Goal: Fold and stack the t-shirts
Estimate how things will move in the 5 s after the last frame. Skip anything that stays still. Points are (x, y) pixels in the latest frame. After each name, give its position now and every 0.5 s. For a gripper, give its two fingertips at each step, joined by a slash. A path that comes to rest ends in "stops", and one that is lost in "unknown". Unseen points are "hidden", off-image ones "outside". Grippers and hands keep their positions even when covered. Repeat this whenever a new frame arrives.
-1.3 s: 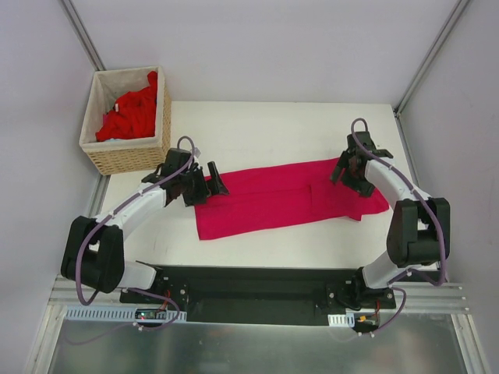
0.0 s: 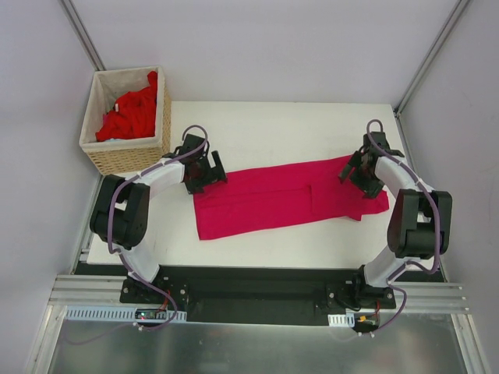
robot's left gripper: (204, 190)/(226, 181) (204, 190)/(227, 181) (199, 205)/(221, 194) (198, 202)/(219, 190) (203, 195)/(225, 183) stops
robot's right gripper: (344, 183)/(363, 195) (340, 177)/(359, 190) (332, 178)/(351, 190) (328, 176)/(347, 186) (309, 173)/(328, 181) (270, 184)/(286, 187) (257, 188)/(273, 191) (257, 189)/(272, 192) (255, 188)/(270, 191) (256, 187)/(270, 190) (269, 183)/(289, 186)

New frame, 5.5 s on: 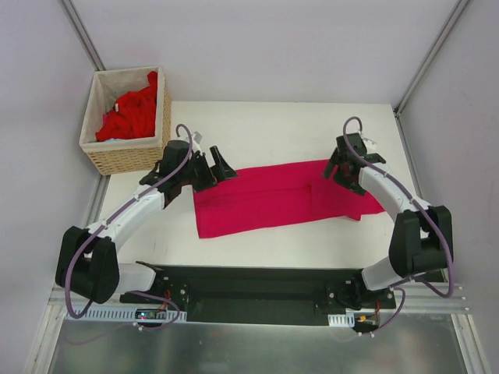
crimson t-shirt: (289, 195) (289, 195) (289, 195) (289, 195) (289, 195) (290, 194) (289, 191) (280, 188) stops
robot's left gripper: (217, 183)/(237, 174) (222, 190)/(241, 184) (222, 193)/(241, 187) (223, 192)/(242, 186) (223, 191)/(242, 185) (222, 191)/(242, 185) (221, 192)/(241, 186) (219, 191)/(239, 185) stops
robot's right gripper: (330, 178)/(353, 189) (339, 176)/(360, 189) (347, 179)/(367, 192) (354, 174)/(375, 187) (366, 174)/(390, 180) (364, 183)/(387, 185) (361, 162)/(384, 162) (343, 151)/(365, 149) (333, 144)/(357, 141) (333, 131)/(346, 148) (324, 137)/(333, 156)

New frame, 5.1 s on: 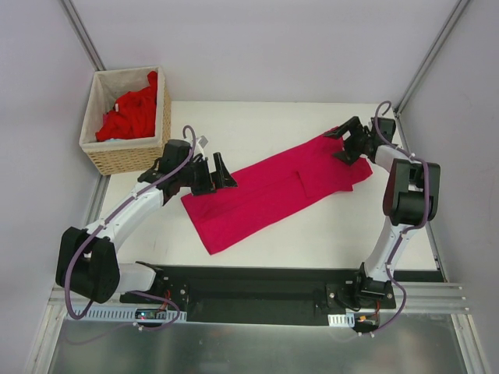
crimson t-shirt: (277, 188) (277, 188) (277, 186) (271, 184) (264, 180) (263, 178) (262, 176) (261, 175) (261, 175) (262, 176) (263, 179)
robot's left gripper: (217, 189)/(237, 183) (216, 189)/(236, 183) (214, 188)/(234, 182) (211, 188)/(232, 181) (211, 189)/(231, 181) (209, 189)/(230, 181) (197, 181)/(219, 174) (168, 189)/(190, 177) (149, 201)/(170, 183) stops
robot's right gripper: (325, 135)/(333, 153) (326, 140)/(336, 158) (324, 138)/(336, 155) (306, 128)/(321, 143) (293, 115)/(304, 131) (290, 108)/(298, 125) (248, 125)/(266, 132) (232, 197)/(254, 199) (220, 223)/(243, 222) (210, 237)/(232, 235) (223, 247)/(245, 245)

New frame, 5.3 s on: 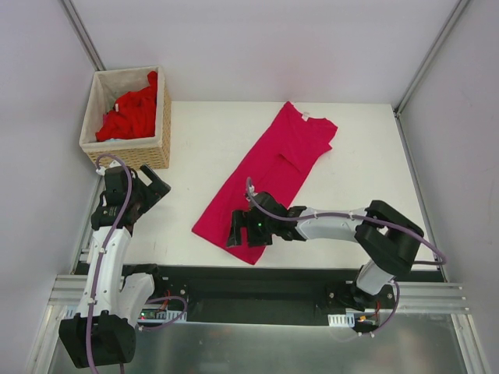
crimson t-shirt: (265, 182) (273, 181) (285, 181) (295, 182) (296, 182) (296, 182) (296, 182) (295, 182) (293, 182) (289, 178) (287, 176)
robot's left gripper: (147, 204)/(168, 186) (148, 204)/(169, 186) (149, 204)/(169, 186) (156, 201)/(175, 184) (180, 199)/(200, 186) (184, 194)/(204, 183) (185, 195)/(206, 184) (186, 193)/(206, 182) (186, 193)/(206, 182) (186, 193)/(206, 182) (189, 189)/(209, 178)
robot's right gripper: (229, 246)/(251, 246) (246, 236)/(265, 242) (270, 220)/(288, 231) (294, 240)/(318, 247) (286, 191)/(313, 195) (278, 124)/(300, 131) (279, 122)/(296, 132) (272, 111)/(288, 121) (262, 119)/(277, 131) (256, 115)/(270, 128) (255, 117)/(270, 129)

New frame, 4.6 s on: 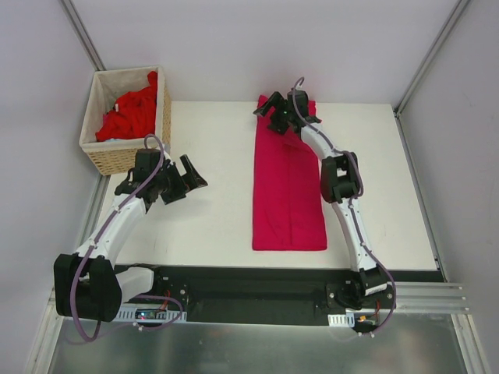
robot's left gripper: (186, 194)/(206, 182) (198, 182)/(216, 173) (245, 211)/(261, 207) (265, 226)/(280, 222) (260, 235)/(274, 229) (266, 238)/(280, 231) (257, 239)/(274, 232) stops
robot's right gripper: (255, 113)/(268, 126) (259, 117)/(277, 128) (285, 161)/(308, 166) (295, 171)/(319, 176) (295, 171)/(318, 176) (287, 169)/(309, 174) (270, 172)/(287, 180) (267, 168)/(283, 176) (268, 171)/(281, 180) stops

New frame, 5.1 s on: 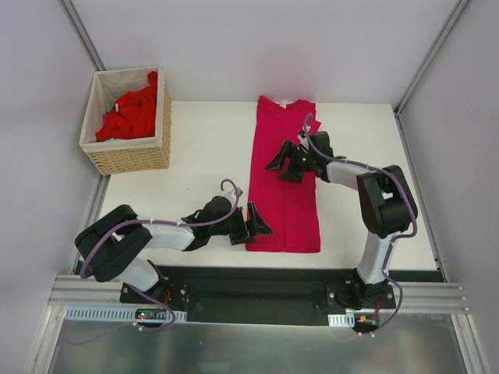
robot's right gripper: (266, 168)/(278, 177) (263, 157)/(277, 165) (263, 166)/(276, 174) (263, 168)/(276, 176) (265, 169)/(279, 177) (266, 169)/(280, 177) (268, 169)/(281, 178) (271, 172)/(279, 177) stops

